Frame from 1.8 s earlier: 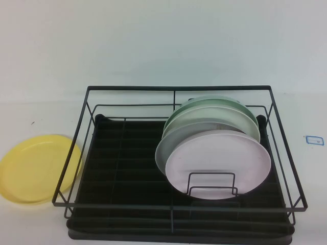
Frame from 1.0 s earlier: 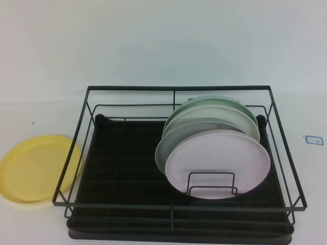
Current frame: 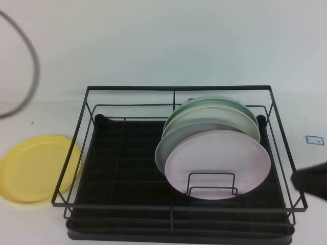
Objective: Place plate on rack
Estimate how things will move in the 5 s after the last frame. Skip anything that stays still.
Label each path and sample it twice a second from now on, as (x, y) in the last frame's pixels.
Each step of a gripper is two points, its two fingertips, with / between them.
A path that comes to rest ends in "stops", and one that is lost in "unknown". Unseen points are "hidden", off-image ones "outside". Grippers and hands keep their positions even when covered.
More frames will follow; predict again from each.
yellow plate: (40, 169) (40, 169) (40, 169) (34, 145) (99, 115) (153, 94) (164, 109) (174, 123) (177, 128) (179, 134) (218, 131)
robot's left gripper: outside outside outside/(3, 174) outside outside (83, 66)/(84, 66) (103, 75)/(104, 75) (99, 83)/(99, 84) (105, 80)/(105, 80) (105, 82)/(120, 86) outside
robot's right gripper: (295, 174)/(295, 174) (283, 181)/(283, 180) (282, 171)/(283, 170) (279, 151)/(280, 150) (270, 123)/(270, 123) (251, 123)/(254, 117) (235, 122)/(238, 117) (250, 60)/(258, 50) (233, 81)/(243, 73) (224, 98)/(226, 94) (250, 107)/(252, 102)

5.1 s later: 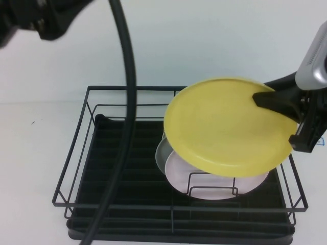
yellow plate: (230, 127) (225, 144) (222, 159) (220, 174) (213, 180) (222, 176) (207, 180) stops
robot's right gripper: (256, 96)/(259, 91) (244, 113)/(246, 107) (239, 113)/(240, 107) (234, 145)/(234, 140) (223, 156)/(224, 150) (224, 152)/(226, 140) (223, 155)/(227, 136) (259, 66)/(260, 63) outside outside outside

